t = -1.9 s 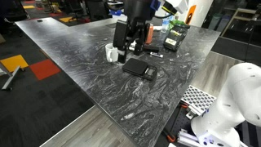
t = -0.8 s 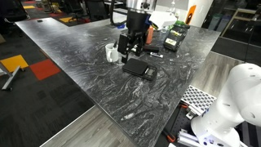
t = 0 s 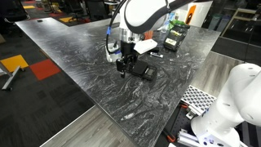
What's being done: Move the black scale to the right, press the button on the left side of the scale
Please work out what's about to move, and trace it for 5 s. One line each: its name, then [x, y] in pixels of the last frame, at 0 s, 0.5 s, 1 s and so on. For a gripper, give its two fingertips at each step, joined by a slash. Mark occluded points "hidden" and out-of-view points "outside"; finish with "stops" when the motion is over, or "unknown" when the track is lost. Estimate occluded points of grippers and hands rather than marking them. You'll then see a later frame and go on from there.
black digital scale: [140, 69] [140, 69] [145, 68] [148, 66] stops
gripper: [130, 72]/[123, 77] [127, 73]/[125, 74] [131, 70]/[131, 70] [135, 66]/[135, 66] [133, 65]/[133, 65] [136, 58]/[136, 58] [146, 61]/[146, 61] [151, 64]/[151, 64] [152, 66]/[152, 66] [151, 71]/[151, 71] [149, 70]/[149, 70]

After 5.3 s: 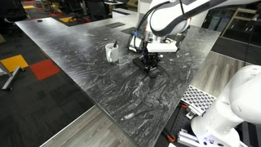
black digital scale: [148, 66] [148, 66] [148, 66] [147, 66] [147, 66] [143, 66] [139, 66] [135, 66] [131, 66] stops
gripper: [148, 71]/[148, 71] [148, 71]/[148, 71] [149, 71]/[149, 71] [150, 72]/[150, 72] [149, 72]/[149, 72] [147, 72]/[147, 72] [144, 74]/[144, 74] [144, 74]/[144, 74] [136, 71]/[136, 71] [136, 71]/[136, 71] [139, 72]/[139, 72]

